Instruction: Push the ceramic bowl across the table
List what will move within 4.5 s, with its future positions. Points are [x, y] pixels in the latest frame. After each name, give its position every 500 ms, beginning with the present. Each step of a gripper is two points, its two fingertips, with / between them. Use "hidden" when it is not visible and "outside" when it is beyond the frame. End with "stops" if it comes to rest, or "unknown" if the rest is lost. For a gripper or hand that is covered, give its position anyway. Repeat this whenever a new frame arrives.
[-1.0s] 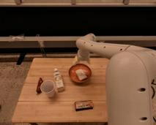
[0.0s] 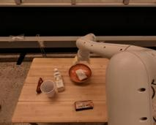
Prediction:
reddish-brown ceramic bowl: [80, 73] [80, 73] [80, 73] [80, 73] [80, 73] [80, 73] [84, 73] [90, 72] [94, 71] [97, 71]
white packet: [81, 75] [81, 75] [81, 75] [81, 75] [81, 75] [82, 75] [85, 74] [91, 73] [95, 73] [98, 72]
robot's right gripper: [73, 66]/[87, 64] [73, 66]/[87, 64] [73, 66]/[87, 64] [73, 66]/[87, 64] [73, 70]/[87, 68] [74, 72]/[88, 71] [77, 72]/[91, 72] [85, 71]/[98, 72] [90, 70]/[104, 71] [89, 68]/[104, 69]

